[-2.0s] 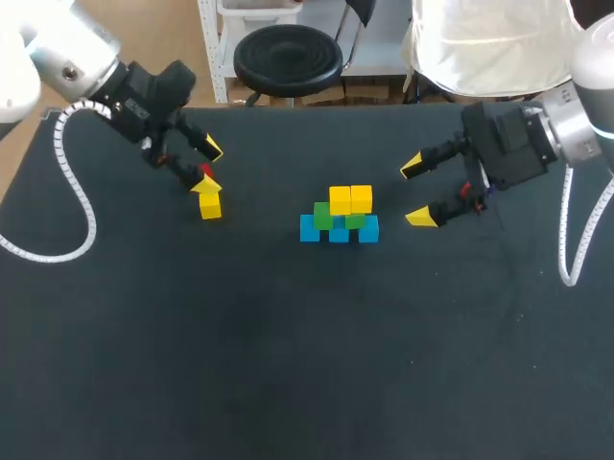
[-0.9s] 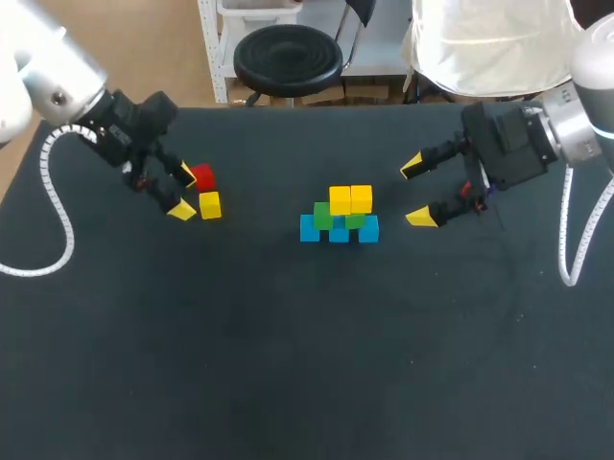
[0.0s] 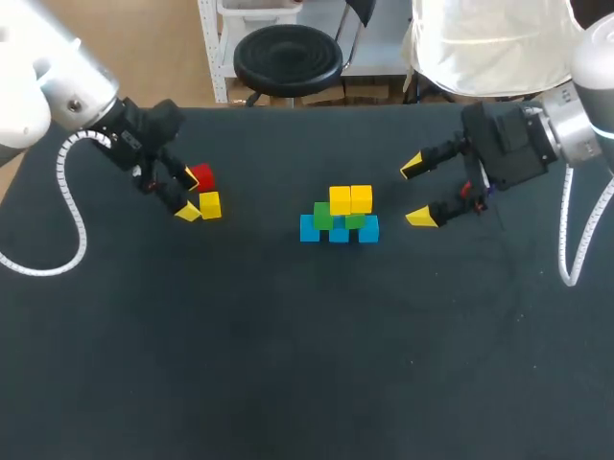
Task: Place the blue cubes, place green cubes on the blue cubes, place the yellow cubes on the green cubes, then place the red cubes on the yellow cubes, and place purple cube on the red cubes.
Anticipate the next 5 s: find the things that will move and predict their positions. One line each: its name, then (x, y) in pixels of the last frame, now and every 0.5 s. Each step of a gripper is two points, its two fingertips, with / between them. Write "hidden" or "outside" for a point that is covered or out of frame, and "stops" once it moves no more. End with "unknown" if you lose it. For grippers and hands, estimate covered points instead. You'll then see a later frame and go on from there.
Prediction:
yellow cube: (210, 205) (210, 205) (210, 205) (210, 205) (212, 206) (223, 195) (235, 200) (239, 206) (245, 212) (268, 221) (293, 226)
robot's left gripper: (194, 187)/(195, 215) (202, 186)/(203, 215) (205, 188)/(207, 216) (207, 188)/(208, 217) (207, 198)/(207, 209) (218, 186)/(218, 198) (231, 191)/(230, 203) (231, 191)/(230, 203) (240, 201)/(239, 214) (262, 215)/(261, 229) (290, 216)/(289, 231)

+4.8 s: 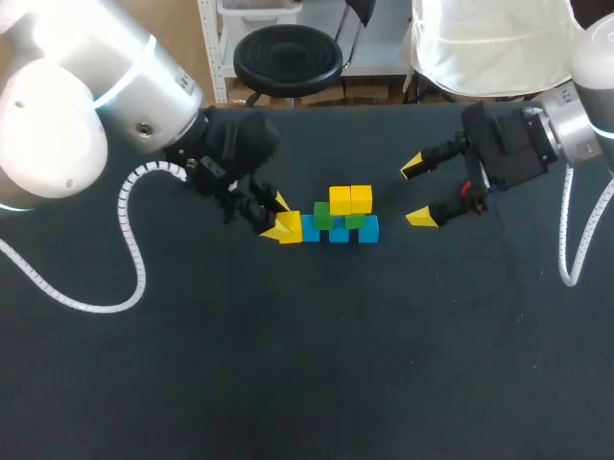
yellow cube: (290, 227) (297, 224) (302, 212) (306, 197) (311, 197) (315, 201) stops
robot's left gripper: (284, 217)/(283, 232) (296, 213)/(295, 228) (297, 211)/(296, 226) (300, 183)/(299, 198) (309, 186)/(308, 199) (310, 191)/(309, 203) stops

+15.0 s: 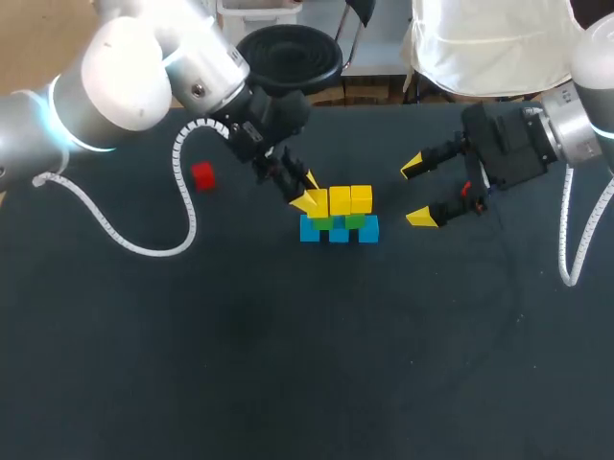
robot's left gripper: (315, 194)/(312, 206) (314, 193)/(312, 205) (314, 194)/(311, 206) (315, 193)/(313, 204) (314, 192)/(312, 203) (314, 192)/(312, 204) (315, 181)/(312, 213) (298, 168)/(299, 200) (279, 157)/(282, 188) (269, 151)/(270, 182) (259, 150)/(260, 181)

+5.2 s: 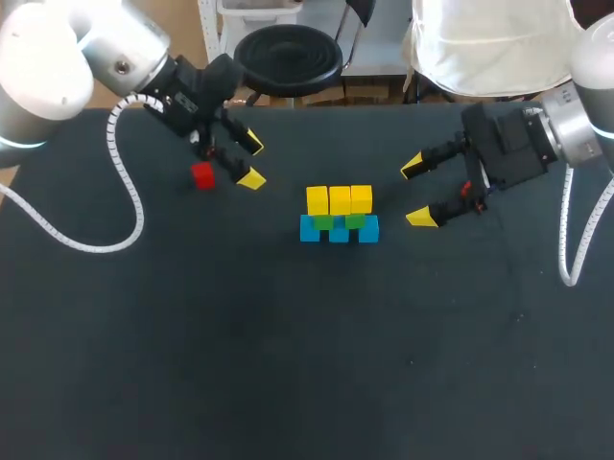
robot's left gripper: (258, 151)/(260, 182) (258, 151)/(260, 182) (258, 151)/(260, 182) (230, 136)/(238, 166) (207, 154)/(218, 184) (206, 148)/(219, 176) (184, 148)/(195, 174) (177, 159)/(189, 183) (185, 161)/(194, 187) (191, 160)/(200, 188) (195, 159)/(205, 185)
robot's right gripper: (410, 218)/(405, 175) (421, 209)/(413, 164) (421, 198)/(413, 153) stops

